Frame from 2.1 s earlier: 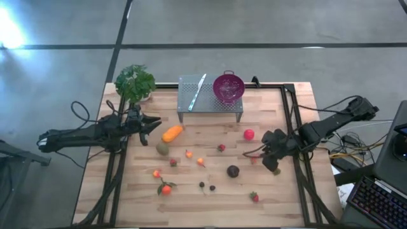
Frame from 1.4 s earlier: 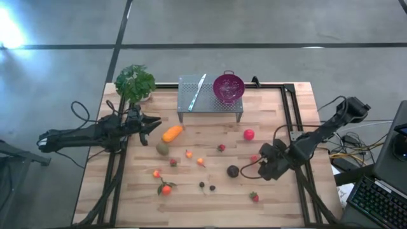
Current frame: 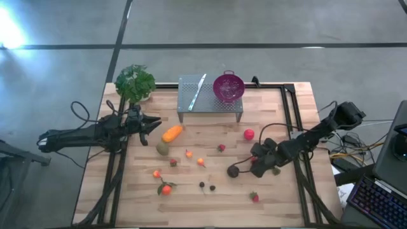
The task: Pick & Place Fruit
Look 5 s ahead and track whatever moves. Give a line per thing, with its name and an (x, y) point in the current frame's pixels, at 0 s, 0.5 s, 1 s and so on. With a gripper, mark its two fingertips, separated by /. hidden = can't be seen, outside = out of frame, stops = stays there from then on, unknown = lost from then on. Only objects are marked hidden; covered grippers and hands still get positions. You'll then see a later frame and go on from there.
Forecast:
red strawberry: (254, 160) (254, 159) (254, 158) (250, 150) (245, 123) (238, 98) (234, 90) (230, 86) stops
robot's right gripper: (251, 162)/(255, 155) (252, 160)/(254, 156) (251, 161)/(253, 157) (246, 153)/(248, 148) (242, 125)/(243, 120) (235, 101)/(237, 95) (231, 88)/(233, 84) (228, 91)/(230, 86) stops

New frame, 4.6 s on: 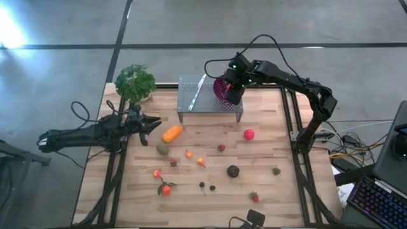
robot's right gripper: (228, 92)/(229, 87) (228, 92)/(229, 87) (227, 93)/(230, 87) (230, 88)/(232, 81) (245, 95)/(246, 91) (259, 117)/(259, 114) (274, 145)/(276, 141) (280, 158)/(283, 152) (278, 168)/(283, 159) (276, 170)/(281, 162) (277, 175)/(281, 167)

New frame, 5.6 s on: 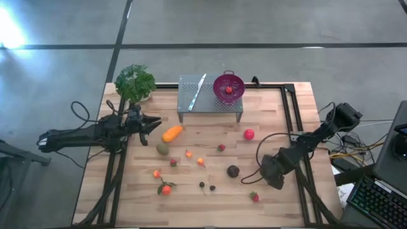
robot's right gripper: (277, 177)/(280, 169) (277, 177)/(279, 172) (275, 178)/(277, 171) (274, 176)/(276, 170) (274, 175)/(275, 171) (274, 175)/(275, 171) (270, 171)/(271, 169) (268, 173)/(269, 169) (264, 172)/(268, 164) stops

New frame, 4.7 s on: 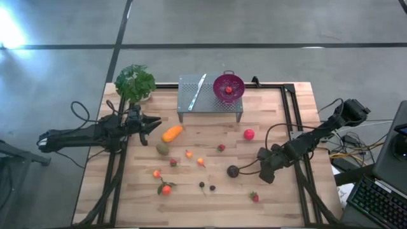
strawberry with green leaves: hidden hidden hidden hidden hidden (235, 91) (230, 82) (231, 81) (231, 83) (231, 87) (231, 90)
robot's right gripper: (262, 171)/(266, 164) (263, 170)/(265, 165) (262, 170)/(264, 166) (254, 165)/(255, 160) (241, 134)/(241, 129) (232, 96)/(233, 90) (229, 87)/(231, 82) (232, 86)/(234, 81) (231, 88)/(233, 83) stops

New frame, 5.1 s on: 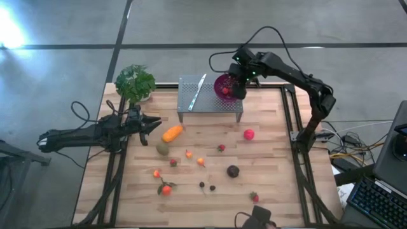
robot's right gripper: (232, 89)/(235, 81) (237, 86)/(239, 80) (249, 102)/(250, 99) (257, 142)/(257, 141) (262, 172)/(263, 169) (256, 180)/(257, 175) (255, 194)/(256, 186) (257, 200)/(259, 190) (254, 201)/(256, 190) (252, 205)/(254, 195) (252, 205)/(254, 197)

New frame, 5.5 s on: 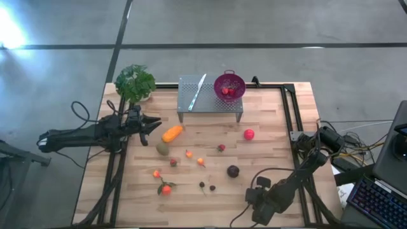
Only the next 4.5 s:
robot's right gripper: (253, 204)/(254, 199) (255, 203)/(256, 195) (259, 205)/(260, 195) (259, 204)/(260, 197) (259, 203)/(260, 197) (259, 203)/(260, 197) (257, 202)/(258, 196) (252, 187)/(252, 181) (241, 155)/(241, 149) (235, 120)/(236, 114)

